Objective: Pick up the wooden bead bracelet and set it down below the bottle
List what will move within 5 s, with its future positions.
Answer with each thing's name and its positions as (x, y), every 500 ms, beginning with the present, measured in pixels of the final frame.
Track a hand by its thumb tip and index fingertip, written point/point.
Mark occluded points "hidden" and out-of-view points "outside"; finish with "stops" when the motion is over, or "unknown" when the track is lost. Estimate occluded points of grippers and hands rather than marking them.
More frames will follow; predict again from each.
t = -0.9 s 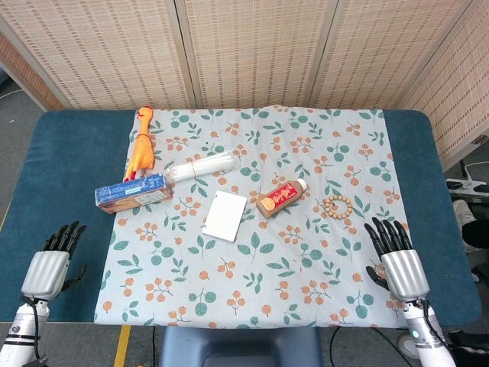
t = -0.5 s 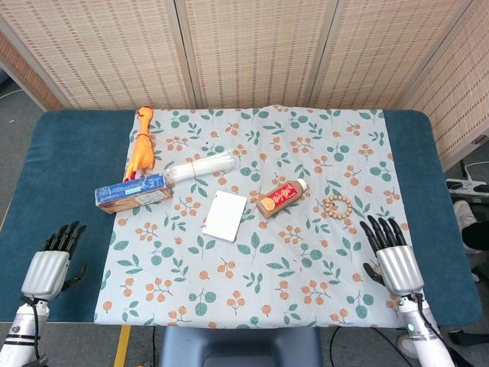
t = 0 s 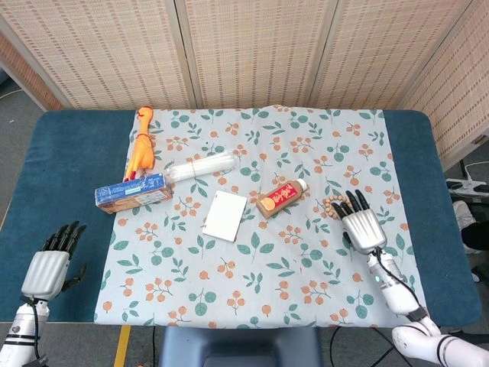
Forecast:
wooden bead bracelet: (338, 206) (338, 206) (338, 206) (338, 207) (327, 212) (310, 214) (292, 226) (282, 239) (279, 245) (273, 252) (268, 255)
right robot hand: (345, 233)/(332, 203) (341, 221)/(333, 201) (339, 218)/(334, 204) (342, 217)/(338, 203) (327, 220)/(324, 211) (312, 219)/(303, 216) (296, 236)/(283, 230) (287, 250)/(272, 245) (283, 252)/(269, 252) (278, 260)/(264, 257) (277, 260)/(266, 274)

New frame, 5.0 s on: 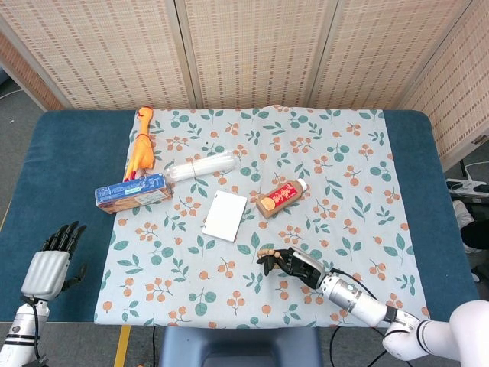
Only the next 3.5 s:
wooden bead bracelet: (268, 255) (266, 259) (268, 258) (279, 245) (314, 220) (318, 225) stops
right robot hand: (277, 260)/(266, 274) (274, 264)/(262, 278) (276, 265)/(261, 277) (284, 253)/(270, 260) (316, 233)/(309, 233) (322, 241)/(314, 233) (333, 246)/(317, 220) (352, 253)/(338, 217)

